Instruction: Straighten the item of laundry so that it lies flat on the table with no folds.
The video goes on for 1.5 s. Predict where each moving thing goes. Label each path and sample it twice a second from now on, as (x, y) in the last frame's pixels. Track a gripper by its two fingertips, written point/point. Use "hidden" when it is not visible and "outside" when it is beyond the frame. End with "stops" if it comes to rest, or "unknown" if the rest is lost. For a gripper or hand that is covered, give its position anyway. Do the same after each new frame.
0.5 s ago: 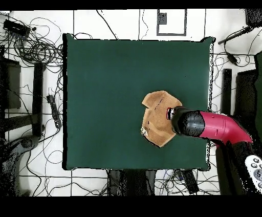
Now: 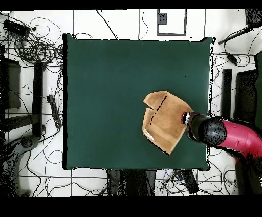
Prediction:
tan towel: (167, 121) (176, 120) stops
gripper: (191, 115)/(191, 115) (200, 119)/(200, 119) (199, 117)/(199, 117) (197, 115)/(197, 115)

